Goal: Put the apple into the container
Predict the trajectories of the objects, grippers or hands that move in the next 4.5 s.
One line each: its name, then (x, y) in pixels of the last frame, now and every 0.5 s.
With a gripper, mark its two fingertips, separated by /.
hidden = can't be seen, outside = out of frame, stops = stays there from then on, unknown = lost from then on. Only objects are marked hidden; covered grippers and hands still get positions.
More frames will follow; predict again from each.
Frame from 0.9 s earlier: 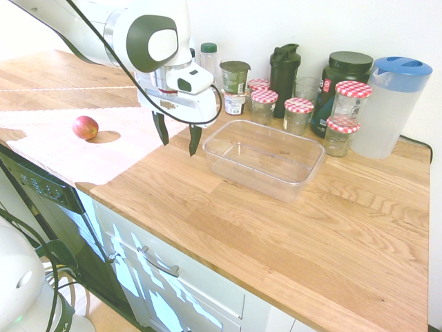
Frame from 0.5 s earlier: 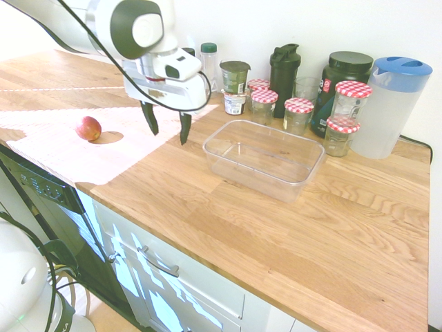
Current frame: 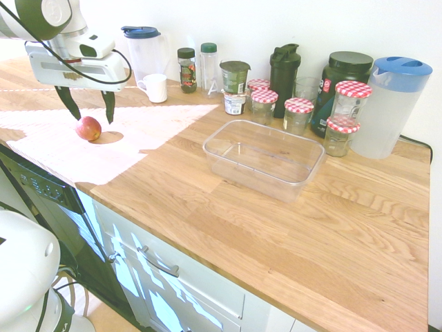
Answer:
red apple: (88, 129) (88, 129) (88, 129) (88, 126) (91, 112) (121, 85) (214, 91) (245, 141) (247, 157) (249, 158)
gripper: (114, 121)/(85, 118) (97, 124)/(69, 123) (104, 131)/(77, 132) (106, 133)/(80, 134) (104, 132)/(83, 133) (129, 78)/(107, 78) (233, 96)/(211, 92) (258, 154)/(236, 144) (262, 169)/(240, 160) (264, 168)/(242, 158)

